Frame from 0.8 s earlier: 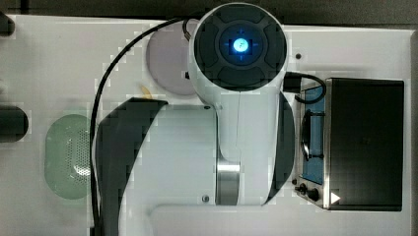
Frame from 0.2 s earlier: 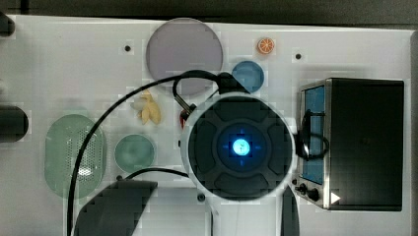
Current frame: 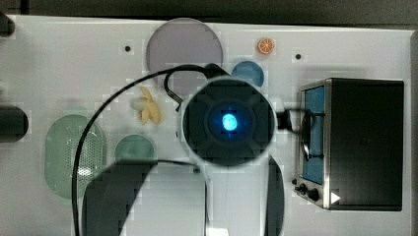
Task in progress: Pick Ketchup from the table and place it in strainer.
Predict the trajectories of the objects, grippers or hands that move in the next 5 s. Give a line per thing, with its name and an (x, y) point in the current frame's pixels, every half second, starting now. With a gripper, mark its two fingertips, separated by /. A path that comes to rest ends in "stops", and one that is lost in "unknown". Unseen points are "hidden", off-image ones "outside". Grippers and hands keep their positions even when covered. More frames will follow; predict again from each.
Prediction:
red ketchup bottle: hidden hidden (195, 130) (194, 130) (193, 130) (193, 130) hidden hidden (97, 144) (76, 150) (82, 150)
gripper: (232, 143)/(196, 116) (219, 128)/(184, 125) (217, 124)/(186, 128) (210, 131)/(182, 136) (206, 131)/(181, 136) (204, 130)/(186, 134) (207, 128)/(185, 133) (164, 107)/(136, 114) (90, 139)/(65, 141) (75, 162)/(52, 163) (84, 154)/(53, 154)

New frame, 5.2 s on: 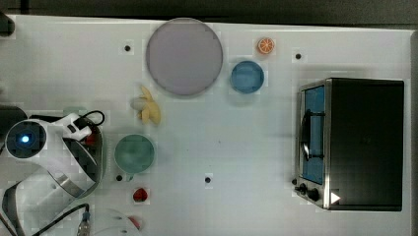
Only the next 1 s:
gripper: (86, 149)/(55, 147) (92, 123)/(55, 113) (154, 122)/(119, 94)

